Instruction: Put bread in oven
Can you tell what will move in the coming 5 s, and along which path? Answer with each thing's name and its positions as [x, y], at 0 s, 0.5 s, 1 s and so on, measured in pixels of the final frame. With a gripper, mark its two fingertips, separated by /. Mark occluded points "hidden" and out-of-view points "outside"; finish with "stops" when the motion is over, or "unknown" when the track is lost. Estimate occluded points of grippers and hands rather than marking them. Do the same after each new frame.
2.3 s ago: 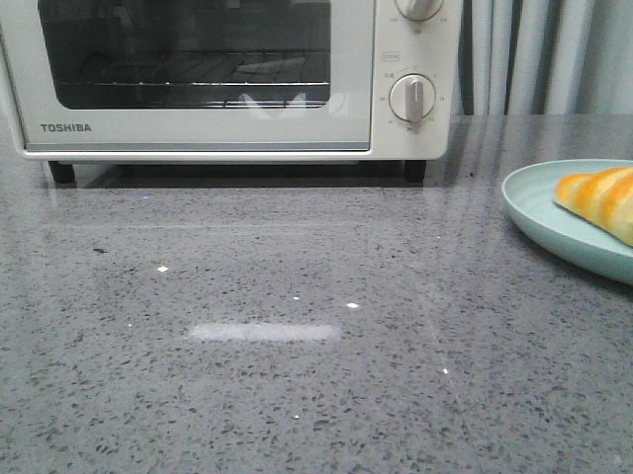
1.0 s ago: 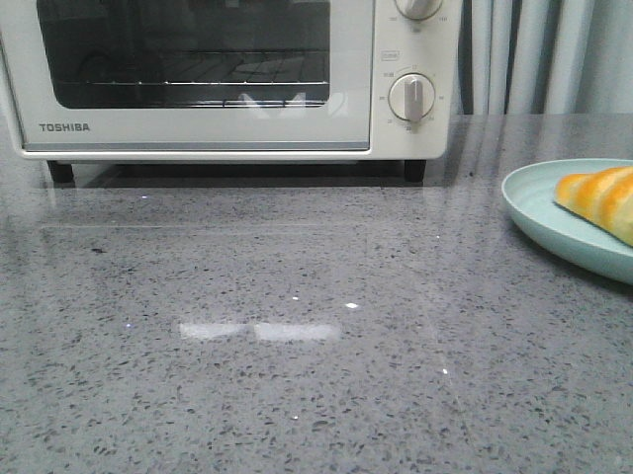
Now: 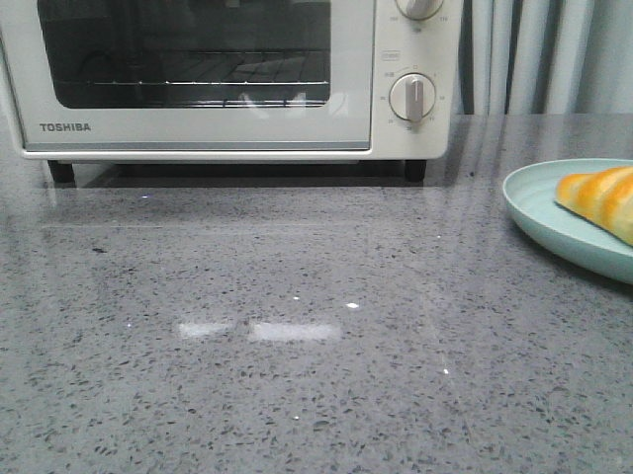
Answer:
oven door with glass window: [190, 73] [189, 73] [186, 75] [186, 136] [186, 198] stops
golden croissant bread: [605, 201] [605, 201] [605, 201] [605, 201] [605, 201] [605, 201] [605, 201] [602, 201] [604, 191] [602, 93] hidden

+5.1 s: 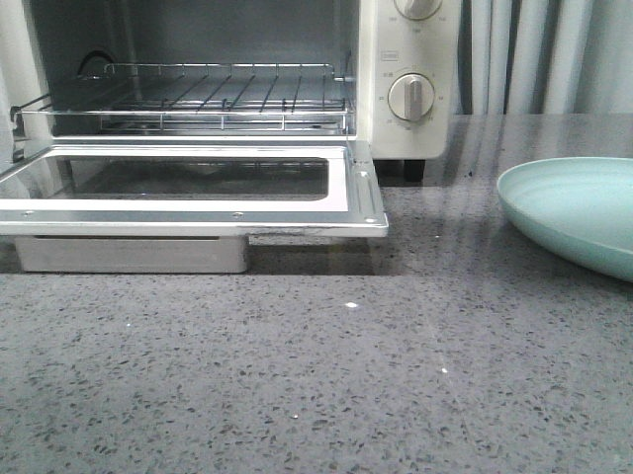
golden croissant bread: hidden [272, 12] [223, 52] [219, 60] [221, 62] [237, 71] stops
black robot gripper: outside outside [219, 56]/[247, 42] [207, 69]/[238, 53] [198, 71]/[242, 55] [196, 45]/[259, 8] [191, 6]/[252, 0] outside outside outside outside

